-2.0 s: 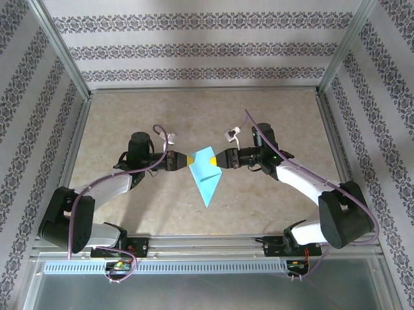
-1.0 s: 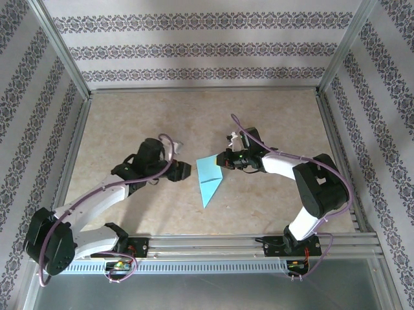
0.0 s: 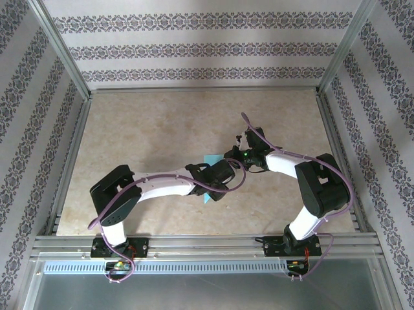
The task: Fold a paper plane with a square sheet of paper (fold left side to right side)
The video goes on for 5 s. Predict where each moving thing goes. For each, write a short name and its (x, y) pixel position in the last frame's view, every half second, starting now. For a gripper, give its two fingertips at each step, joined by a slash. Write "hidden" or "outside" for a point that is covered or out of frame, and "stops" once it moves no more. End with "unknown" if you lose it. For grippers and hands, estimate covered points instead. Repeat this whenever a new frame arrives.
light blue folded paper: (212, 174) (213, 175) (217, 175) (222, 175) (225, 174) (227, 171) stops
robot's left gripper: (214, 183)/(222, 191) (212, 185)/(216, 189) (214, 187)/(214, 187) (219, 185)/(220, 185) (226, 183)/(226, 183) (226, 179)/(226, 179) (226, 179)/(226, 179) (225, 179)/(225, 179) (226, 178)/(226, 178) (223, 179)/(225, 178) (218, 174)/(222, 172)
robot's right gripper: (222, 161)/(223, 162) (223, 161)/(223, 161) (228, 160)/(232, 163) (248, 161)/(257, 165) (241, 169)/(249, 173) (232, 169)/(239, 172) (228, 164)/(235, 168) (227, 164)/(234, 167) stops

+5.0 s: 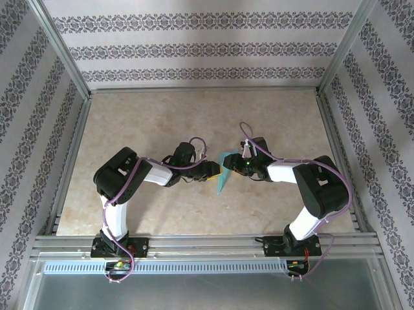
robot's right gripper: (224, 164)/(231, 167) (224, 164)/(231, 167) (224, 164)/(231, 167) (223, 164)/(231, 167) (223, 164)/(231, 167) (223, 164)/(231, 167) (224, 164)/(232, 167) (232, 162)/(234, 163) (228, 159)/(228, 159) (229, 162)/(229, 162) (229, 163)/(229, 163)

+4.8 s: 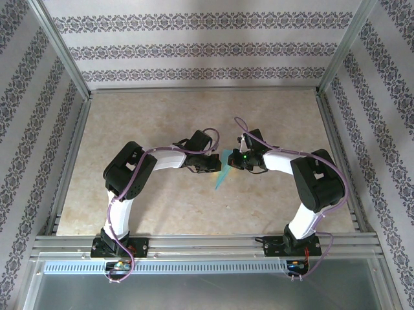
robot's left gripper: (220, 170)/(220, 170) (220, 170)/(220, 170) (219, 169)/(220, 169) (216, 161)/(217, 161) (223, 174)/(224, 174) (221, 178)/(221, 178) stops

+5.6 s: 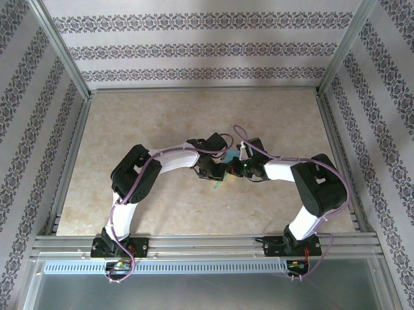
robot's right gripper: (228, 169)/(228, 169) (230, 166)/(231, 166) (236, 161)/(236, 161) (243, 153)/(243, 153) (252, 146)/(252, 146) (237, 157)/(237, 157) (227, 165)/(228, 165) (226, 168)/(226, 168) stops

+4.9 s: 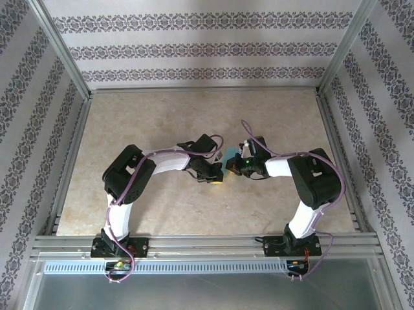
robot's left gripper: (221, 182)/(222, 182) (221, 182)/(222, 182) (221, 182)/(221, 182) (221, 182)/(221, 182) (221, 183)/(221, 183) (220, 184)/(220, 184) (213, 188)/(213, 188) (213, 180)/(213, 180) (218, 178)/(219, 178) stops

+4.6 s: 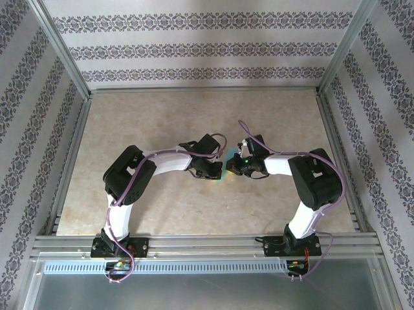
robot's left gripper: (219, 178)/(219, 178) (218, 178)/(218, 178) (218, 178)/(218, 179) (218, 178)/(218, 179) (221, 174)/(221, 174) (229, 173)/(229, 173) (229, 173)/(229, 173) (228, 175)/(228, 175) (223, 179)/(223, 179) (216, 184)/(216, 184) (205, 192)/(205, 192)
robot's right gripper: (226, 168)/(226, 168) (228, 169)/(228, 169) (225, 171)/(225, 171) (234, 162)/(234, 163) stops

